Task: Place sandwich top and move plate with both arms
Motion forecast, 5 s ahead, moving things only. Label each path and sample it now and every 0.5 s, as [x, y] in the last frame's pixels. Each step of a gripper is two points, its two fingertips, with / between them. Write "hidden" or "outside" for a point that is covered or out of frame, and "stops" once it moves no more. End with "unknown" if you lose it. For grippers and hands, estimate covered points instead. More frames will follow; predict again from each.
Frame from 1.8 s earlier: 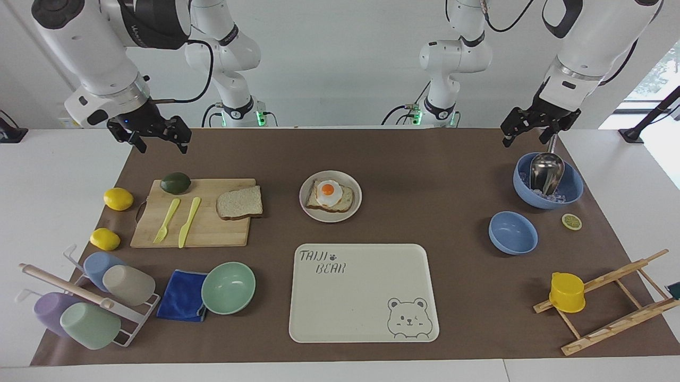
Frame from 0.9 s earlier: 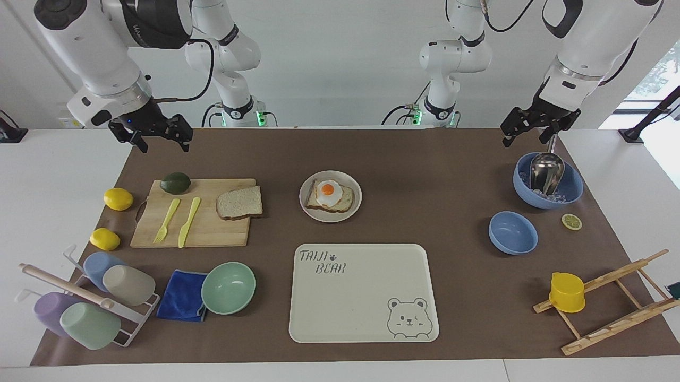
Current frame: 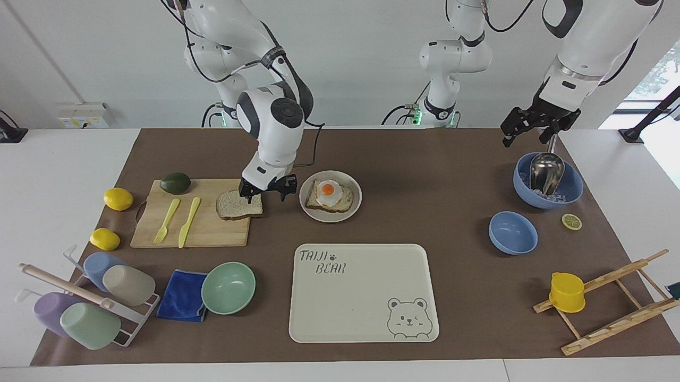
plain bread slice: [240, 203] [240, 203] [240, 203] [240, 203] [239, 204] [242, 203] [296, 184] [318, 183] [321, 187] [323, 192] [324, 196]
robot's right gripper: [249, 201]/[280, 200] [249, 204]/[275, 204] [248, 203]/[273, 203] [248, 204]/[268, 205] [247, 203]/[258, 203] [251, 201]/[255, 201] [305, 176]/[308, 176] [325, 178]/[328, 178] [328, 183]/[331, 183] [334, 190]/[336, 190] [335, 194]/[349, 193]

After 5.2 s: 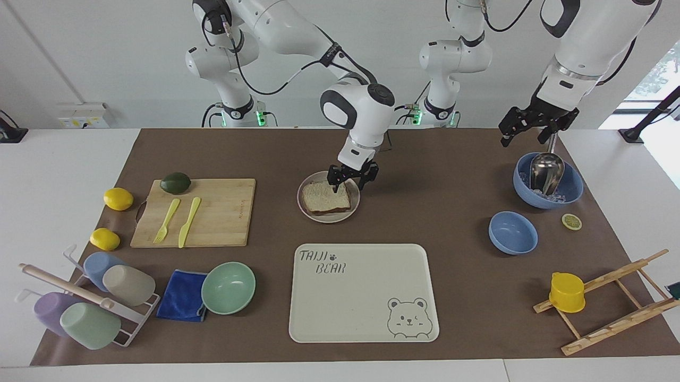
robot's left gripper: [506, 144]/[540, 141] [506, 145]/[540, 142] [476, 156]/[507, 156] [417, 174]/[447, 176] [376, 193]/[403, 195] [361, 195]/[388, 197] [354, 197]/[377, 199] [354, 198]/[372, 199] [353, 197]/[363, 198] [356, 197]/[357, 197] [359, 199]/[360, 199]
robot's right gripper: [336, 192]/[358, 190] [302, 179]/[334, 178] [215, 155]/[251, 155] [192, 145]/[229, 144] [180, 146]/[216, 145] [159, 152]/[196, 150] [154, 152]/[192, 149] [153, 151]/[190, 148] stops

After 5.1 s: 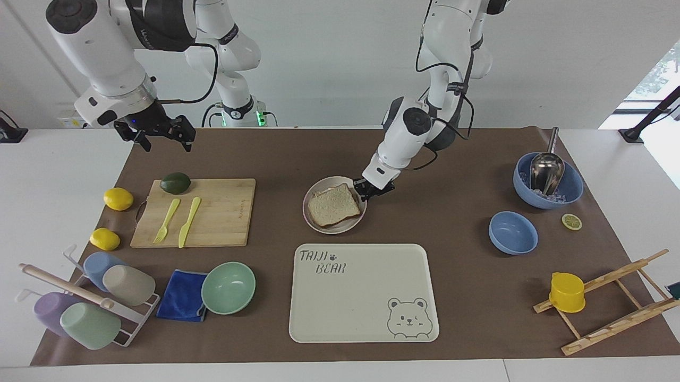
plain bread slice: [334, 205] [359, 225] [366, 256] [369, 274] [375, 280] [378, 286] stops
round white plate: [335, 205] [357, 223] [362, 252] [365, 270] [371, 277] [374, 283] stops
bread slice with fried egg: [334, 206] [356, 223] [361, 252] [364, 270] [370, 277] [372, 283] stops
robot's left gripper: [362, 200]/[363, 200] [388, 213]/[389, 213] [393, 243]/[394, 243] [394, 259]/[395, 259] [403, 264]/[404, 264] [402, 269]/[404, 269] [410, 273]/[427, 267] [452, 253]/[474, 242] [481, 220]/[508, 210] [501, 168]/[534, 163] [501, 145]/[534, 141]

